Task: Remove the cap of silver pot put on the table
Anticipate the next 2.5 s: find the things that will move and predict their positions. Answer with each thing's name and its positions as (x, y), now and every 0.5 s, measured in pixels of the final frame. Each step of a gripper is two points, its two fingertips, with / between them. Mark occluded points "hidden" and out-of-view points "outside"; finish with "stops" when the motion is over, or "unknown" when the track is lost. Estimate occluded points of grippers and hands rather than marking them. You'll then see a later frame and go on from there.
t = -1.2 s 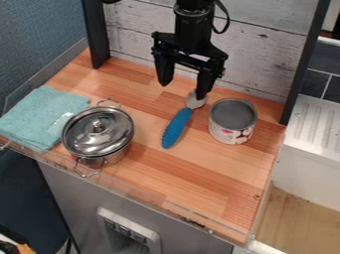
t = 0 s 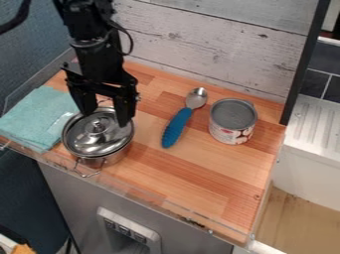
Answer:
silver pot lid: (98, 132) (98, 132) (98, 132) (97, 132) (139, 131) (181, 150)
black robot gripper: (88, 115)/(124, 126) (89, 118)/(116, 127) (90, 122)/(108, 128) (90, 123)/(104, 127) (133, 119)/(147, 123) (175, 137)/(189, 143)

